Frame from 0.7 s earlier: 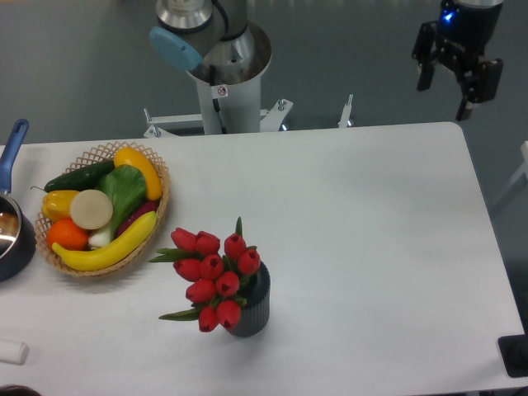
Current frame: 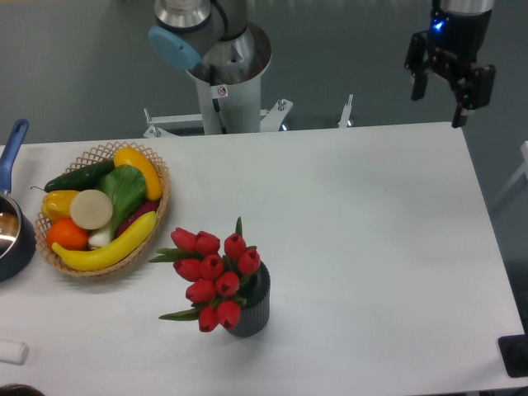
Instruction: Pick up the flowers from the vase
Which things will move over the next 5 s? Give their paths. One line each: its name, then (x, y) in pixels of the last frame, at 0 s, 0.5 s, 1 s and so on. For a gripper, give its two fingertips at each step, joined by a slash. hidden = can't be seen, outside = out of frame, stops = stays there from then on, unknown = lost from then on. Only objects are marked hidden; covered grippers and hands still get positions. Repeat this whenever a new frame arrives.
gripper: (457, 124)/(418, 99) (429, 142)/(384, 120) (395, 165)/(347, 147) (359, 185)/(313, 163) (323, 215)/(281, 189) (286, 247)/(248, 215) (266, 273)/(231, 238) (257, 280)/(222, 243) (250, 288)/(215, 250) (244, 292)/(214, 257) (241, 288)/(222, 266)

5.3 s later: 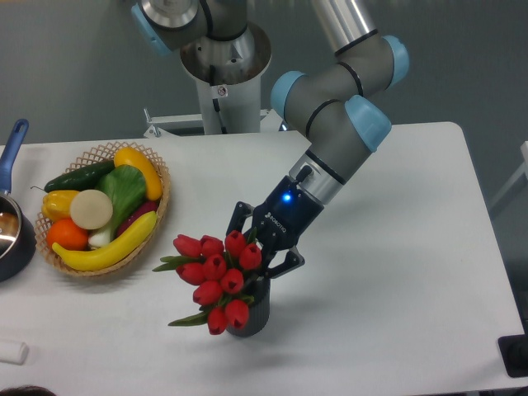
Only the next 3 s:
red tulip bouquet: (219, 280) (223, 274) (226, 269) (229, 250) (245, 226) (313, 224) (393, 237)
gripper: (241, 287)/(224, 268) (245, 287)/(226, 268) (244, 275)/(222, 255) (249, 264)/(224, 244) (249, 240)/(220, 219) (325, 229)/(292, 211) (414, 249)/(380, 234)

